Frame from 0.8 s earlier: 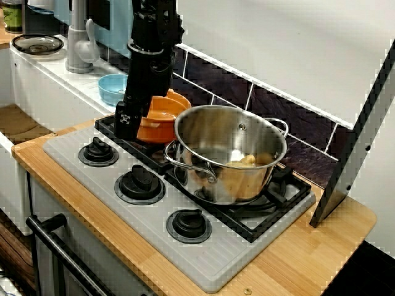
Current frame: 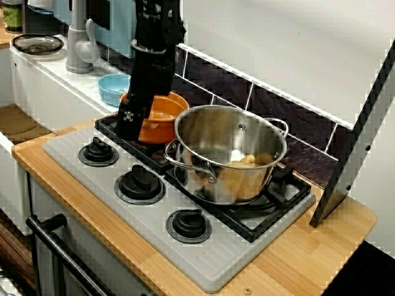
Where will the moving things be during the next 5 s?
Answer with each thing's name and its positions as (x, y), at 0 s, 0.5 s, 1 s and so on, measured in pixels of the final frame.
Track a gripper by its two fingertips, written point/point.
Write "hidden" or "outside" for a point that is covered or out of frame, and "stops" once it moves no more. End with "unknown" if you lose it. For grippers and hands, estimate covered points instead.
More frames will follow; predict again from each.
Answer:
black robot gripper: (125, 139)/(143, 118) (128, 128)/(144, 110) (131, 116)/(144, 102) (123, 108)/(136, 94) (113, 99)/(127, 85) (99, 81)/(113, 68) (104, 85)/(120, 72) (109, 90)/(128, 77) (109, 88)/(128, 75) (114, 91)/(133, 78) (120, 94)/(138, 82)

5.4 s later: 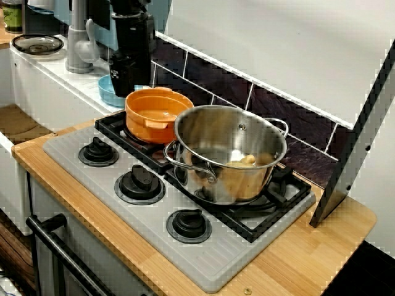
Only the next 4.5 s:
light blue bowl: (120, 91) (120, 91) (120, 91) (120, 91) (120, 91) (109, 94) (100, 98) hidden hidden hidden
light blue spoon: hidden hidden hidden hidden (131, 94) (129, 93) (124, 93) (123, 84) (124, 67) (125, 53)
black robot gripper: (124, 96)/(143, 85) (127, 98)/(146, 88) (127, 100)/(145, 90) (131, 102)/(150, 92) (136, 104)/(154, 94) (139, 105)/(152, 98) (139, 105)/(149, 100) (138, 93)/(149, 89) (139, 75)/(151, 70) (139, 60)/(153, 55)

